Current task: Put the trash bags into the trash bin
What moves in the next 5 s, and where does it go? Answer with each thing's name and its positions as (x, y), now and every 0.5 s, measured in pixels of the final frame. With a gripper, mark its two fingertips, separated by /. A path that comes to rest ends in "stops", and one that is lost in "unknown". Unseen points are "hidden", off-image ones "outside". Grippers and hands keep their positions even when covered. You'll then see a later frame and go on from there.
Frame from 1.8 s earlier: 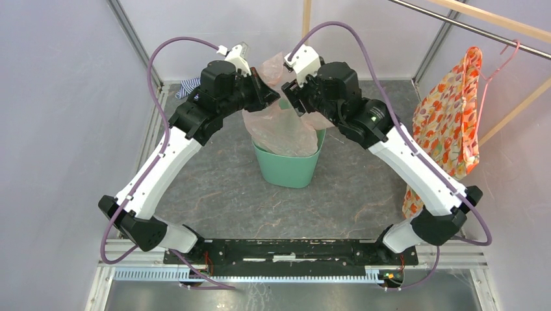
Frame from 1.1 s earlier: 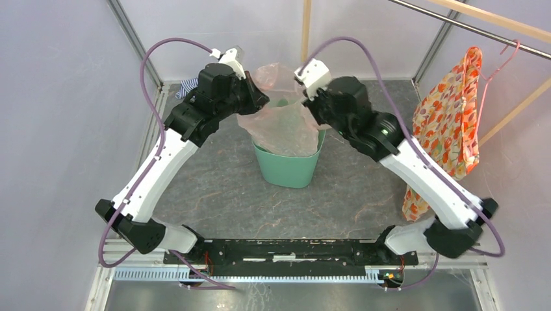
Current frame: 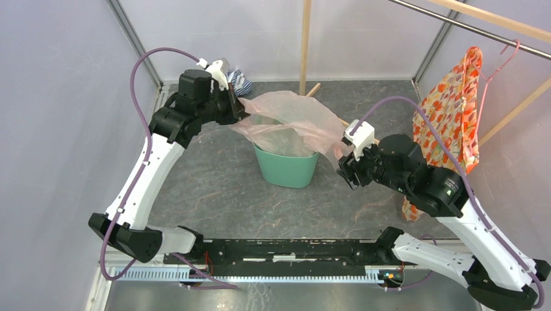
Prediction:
pink translucent trash bag: (289, 125) (290, 126) (291, 126) (290, 124) (290, 123) (292, 123) (293, 129) (294, 134) stops
robot's left gripper: (250, 113)/(250, 113) (256, 117)/(256, 117) (258, 113)/(258, 113) (258, 112)/(258, 112) (258, 111)/(258, 111) (257, 111)/(257, 111) (250, 121)/(250, 121) (246, 124)/(246, 124) (247, 118)/(247, 118) stops
robot's right gripper: (336, 170)/(349, 156) (317, 153)/(329, 131) (273, 142)/(282, 118) (274, 142)/(284, 116) (277, 134)/(287, 111) (275, 132)/(275, 132) (273, 175)/(273, 175) (271, 187)/(277, 170) (268, 152)/(284, 123) (279, 128)/(291, 109) (280, 125)/(292, 105)

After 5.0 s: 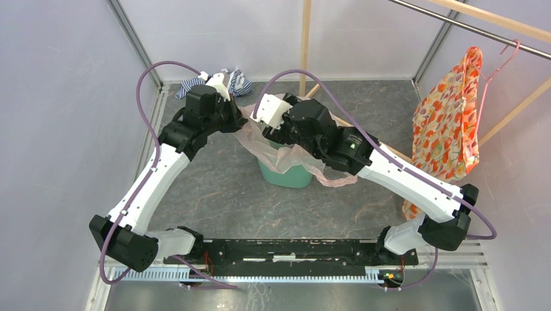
pink translucent trash bag: (291, 137) (292, 137) (290, 133) (286, 125) (286, 123) (286, 124) (289, 124) (290, 122) (289, 122) (292, 125) (293, 131)
robot's left gripper: (248, 119)/(248, 119) (248, 119)/(248, 119) (248, 119)/(248, 119) (252, 120)/(252, 120) (253, 128)/(253, 128) (253, 134)/(253, 134) (250, 146)/(250, 146) stops
robot's right gripper: (280, 126)/(292, 105) (284, 131)/(291, 118) (293, 101)/(293, 101) (292, 82)/(292, 82) (293, 90)/(293, 90) (292, 90)/(292, 90) (292, 89)/(305, 81) (306, 75)/(330, 65) (325, 102)/(347, 93) (339, 139)/(339, 139) (344, 168)/(344, 168)

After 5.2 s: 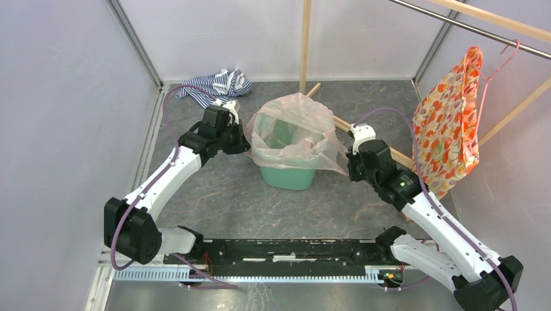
robot's left gripper: (249, 147)/(249, 147) (248, 131)/(248, 131) (249, 126)/(249, 126) (252, 119)/(252, 119) (253, 117)/(253, 117) (253, 116)/(253, 116) (256, 114)/(256, 114) (257, 118)/(257, 118) (255, 132)/(255, 132) (248, 140)/(248, 140) (248, 141)/(248, 141)
robot's right gripper: (349, 165)/(349, 165) (341, 162)/(351, 160) (338, 155)/(357, 149) (331, 124)/(348, 115) (290, 128)/(301, 116) (307, 115)/(307, 115) (322, 93)/(322, 93) (326, 102)/(326, 102) (320, 114)/(320, 114) (316, 113)/(330, 108) (326, 111)/(343, 103)

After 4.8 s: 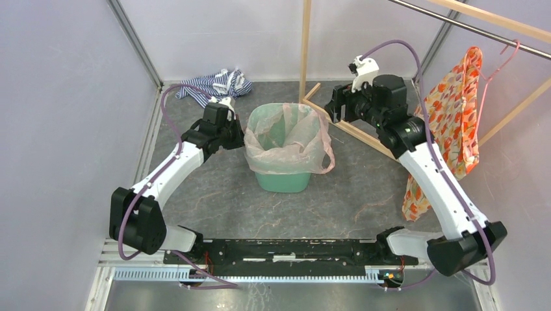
pink translucent trash bag: (288, 139) (288, 139) (289, 141) (289, 148) (288, 154) (285, 153) (278, 145) (279, 148) (282, 158) (283, 163) (283, 163)
green plastic trash bin: (284, 148) (284, 148) (284, 148) (285, 151) (285, 154) (283, 153) (275, 143) (277, 146) (278, 156) (279, 161) (279, 161)
robot's left gripper: (248, 141)/(248, 141) (248, 141)/(248, 141) (248, 142)/(248, 142) (244, 152)/(244, 152) (243, 169)/(243, 169) (245, 168)/(245, 168) (237, 154)/(237, 154) (237, 158)/(237, 158) (234, 175)/(235, 174) (227, 182)/(237, 179) (222, 176)/(234, 172)
robot's right gripper: (325, 106)/(344, 100) (320, 134)/(330, 128) (338, 146)/(338, 146) (341, 168)/(341, 168) (343, 170)/(343, 170) (341, 171)/(341, 171) (336, 160)/(336, 160) (346, 169)/(346, 169) (343, 169)/(353, 166) (333, 142)/(354, 137) (298, 123)/(317, 114)

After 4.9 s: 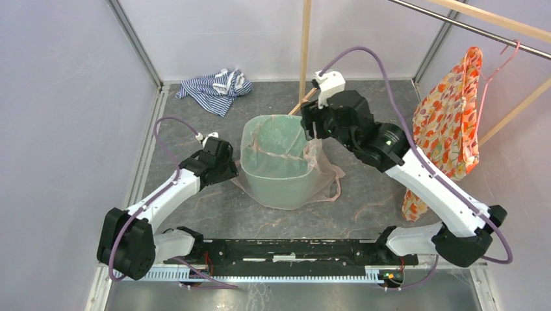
pink translucent trash bag: (283, 163) (283, 163) (294, 166) (302, 168) (300, 169) (300, 170) (301, 170) (301, 168) (301, 166) stops
green plastic trash bin: (279, 161) (279, 161) (293, 163) (301, 167) (300, 167) (300, 167) (300, 167) (299, 166) stops
robot's left gripper: (222, 177)/(235, 172) (237, 169)/(237, 169) (259, 187)/(259, 187) stops
robot's right gripper: (302, 122)/(321, 113) (271, 156)/(287, 145) (295, 150)/(313, 139) (294, 152)/(313, 140) (300, 171)/(318, 160) (298, 169)/(316, 159) (298, 170)/(315, 159) (299, 173)/(316, 162) (297, 174)/(313, 163) (297, 177)/(310, 162) (300, 180)/(310, 164)

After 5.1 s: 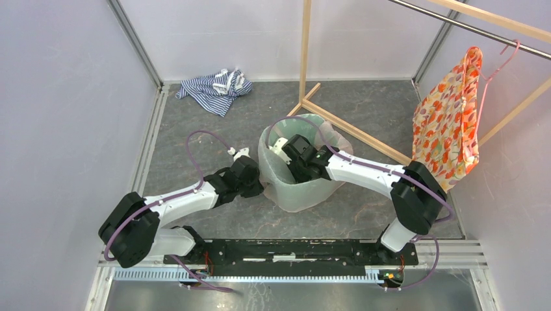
pink translucent trash bag: (301, 162) (299, 161) (295, 157) stops
robot's left gripper: (263, 188)/(263, 188) (263, 187)/(263, 187) (257, 185)/(257, 185) (251, 181)/(251, 181) (247, 171)/(247, 171) (259, 176)/(259, 176) (260, 179)/(260, 179) (261, 171)/(261, 171) stops
robot's right gripper: (300, 179)/(309, 163) (293, 177)/(305, 163) (289, 175)/(303, 163) (289, 175)/(303, 163) (290, 175)/(304, 163) (290, 175)/(304, 163) (289, 176)/(304, 163) (286, 172)/(303, 157) (288, 169)/(303, 156) (286, 167)/(301, 153) (281, 159)/(297, 146)

